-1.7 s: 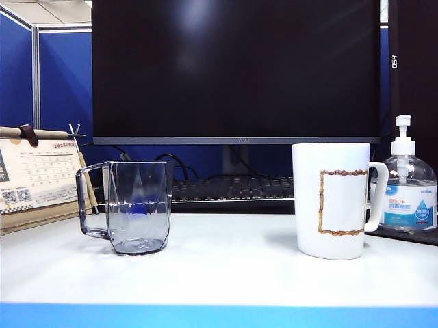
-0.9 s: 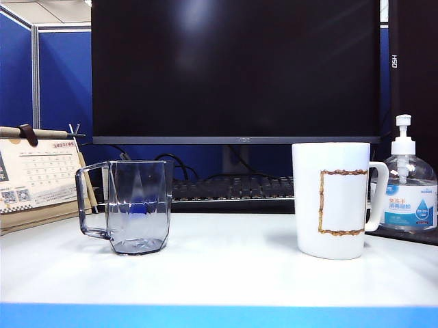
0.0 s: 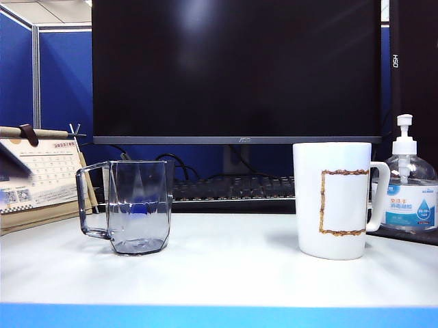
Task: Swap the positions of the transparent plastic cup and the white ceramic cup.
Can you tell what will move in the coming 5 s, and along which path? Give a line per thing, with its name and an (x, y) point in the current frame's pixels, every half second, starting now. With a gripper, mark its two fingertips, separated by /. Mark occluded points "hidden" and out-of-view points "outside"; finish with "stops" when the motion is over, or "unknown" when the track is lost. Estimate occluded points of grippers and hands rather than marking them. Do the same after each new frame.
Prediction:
white ceramic cup: (336, 200) (336, 200) (336, 200) (336, 200) (336, 200) (336, 200) (336, 200) (336, 200) (336, 200) (333, 199) (327, 197)
robot's left gripper: (8, 193)/(32, 175) (68, 212)/(100, 204) (65, 191)/(98, 188) (76, 202)/(108, 199) (83, 185)/(110, 184) (89, 196)/(106, 195) (94, 205)/(111, 205) (111, 194)/(113, 194) (114, 196)/(116, 196) (113, 198)/(116, 198) (115, 200)/(118, 199)
robot's right gripper: outside (420, 97)/outside (420, 96)/outside (420, 96)/outside outside (421, 177)/outside (405, 161)/(433, 167) (393, 186)/(421, 192) (383, 206)/(417, 213) (369, 197)/(402, 204) (353, 190)/(370, 194)

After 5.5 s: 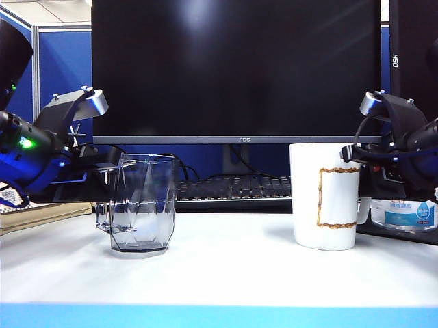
transparent plastic cup: (139, 203) (163, 185) (218, 147) (282, 140) (346, 159) (363, 182) (377, 196) (386, 206) (391, 212) stops
white ceramic cup: (328, 195) (329, 195) (337, 103) (343, 15) (347, 0) (348, 0) (349, 0) (348, 0) stops
robot's left gripper: (116, 200)/(118, 200) (142, 193)/(144, 193) (192, 152)/(194, 151) (257, 153)/(259, 152) (320, 174)/(322, 173) (338, 189)/(340, 188) (352, 207)/(354, 206) (357, 205)/(359, 205) (348, 215)/(371, 209) (336, 238)/(372, 231) (319, 241)/(357, 236)
robot's right gripper: (359, 197)/(362, 198) (361, 196)/(363, 196) (363, 126)/(365, 126) outside outside outside outside stops

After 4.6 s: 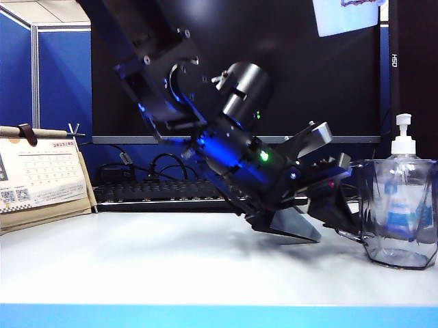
white ceramic cup: (347, 0) (345, 0) (343, 0) (343, 0) (342, 0) (327, 0) (263, 0) (180, 35) (110, 89) (93, 125) (89, 175)
robot's left gripper: (334, 240)/(371, 233) (316, 242)/(355, 238) (309, 236)/(351, 232) (323, 232)/(368, 223) (312, 232)/(359, 222) (293, 196)/(341, 179) (158, 108)/(167, 108) outside stops
robot's right gripper: outside outside outside outside outside outside outside (201, 42)/(202, 43) (138, 112)/(140, 113) (121, 140)/(124, 141) (116, 182)/(118, 183)

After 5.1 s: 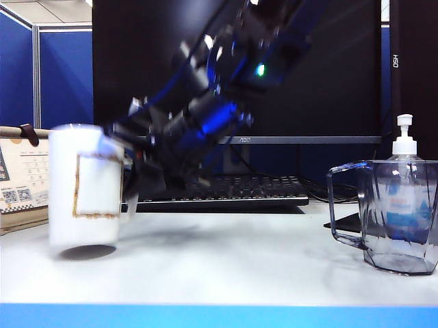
white ceramic cup: (89, 186) (92, 188) (89, 195) (86, 199) (83, 200) stops
robot's right gripper: (119, 197)/(121, 197) (124, 197)/(126, 197) (124, 196)/(126, 197) (115, 195)/(134, 202) (114, 211)/(145, 220) (115, 188)/(147, 198) (137, 159)/(169, 168) (144, 78)/(177, 86) outside outside outside

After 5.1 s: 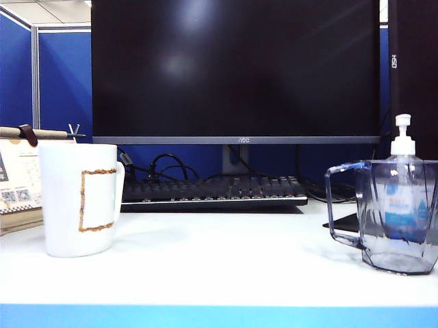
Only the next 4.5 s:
robot's left gripper: outside outside outside (17, 0)/outside (16, 4)/(17, 3) outside outside outside outside outside

